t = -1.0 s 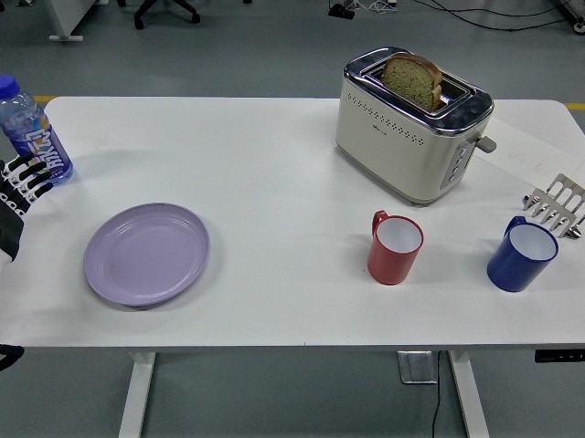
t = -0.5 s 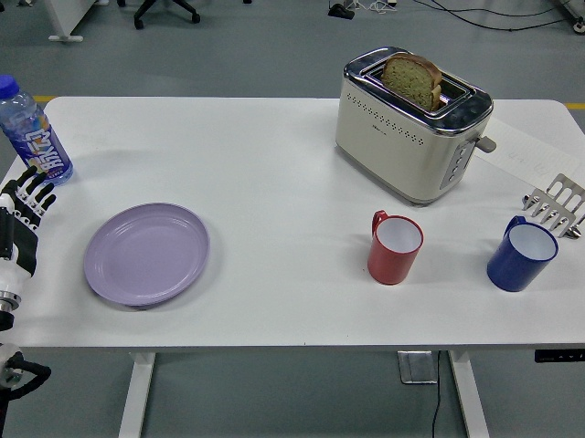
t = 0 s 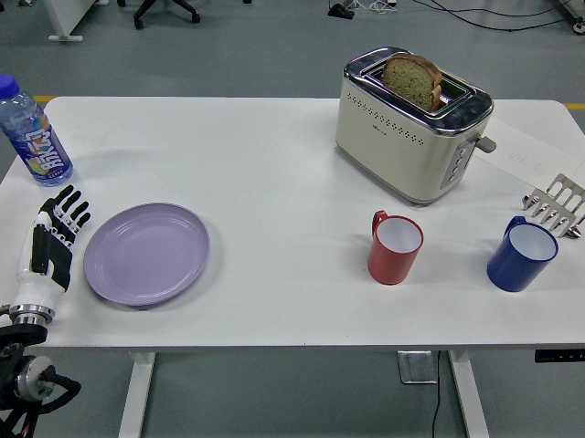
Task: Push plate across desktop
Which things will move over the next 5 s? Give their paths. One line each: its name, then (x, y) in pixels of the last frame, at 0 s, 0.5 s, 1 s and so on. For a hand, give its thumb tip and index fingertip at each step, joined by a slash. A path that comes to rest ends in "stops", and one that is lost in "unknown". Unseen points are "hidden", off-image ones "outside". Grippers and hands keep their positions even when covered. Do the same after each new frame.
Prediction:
purple plate: (146, 255) (148, 255) (157, 253) (171, 251) (186, 250) (206, 252) (227, 256) (249, 261) (273, 270) (293, 276) (302, 278)
black and white robot hand: (51, 201)/(71, 187) (60, 205)/(79, 191) (72, 205)/(92, 191) (86, 203)/(105, 190) (103, 203)/(122, 190) (124, 204)/(143, 190) (149, 206)/(168, 193) (174, 207)/(193, 193) (200, 212)/(220, 198) (223, 215)/(243, 201) (234, 215)/(255, 202)

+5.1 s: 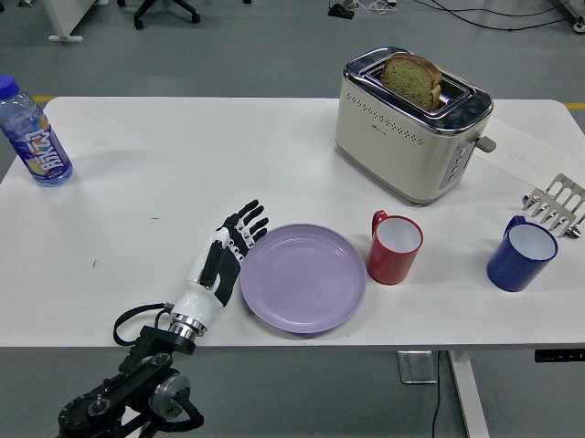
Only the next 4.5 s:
black and white robot hand: (236, 215)/(257, 202) (186, 199)/(210, 181) (80, 163)/(105, 152) (18, 163)/(41, 153) (0, 171)/(8, 161) (0, 173)/(2, 162) (0, 178)/(3, 167) (0, 176)/(8, 166) (0, 170)/(5, 160) (0, 165)/(0, 155)

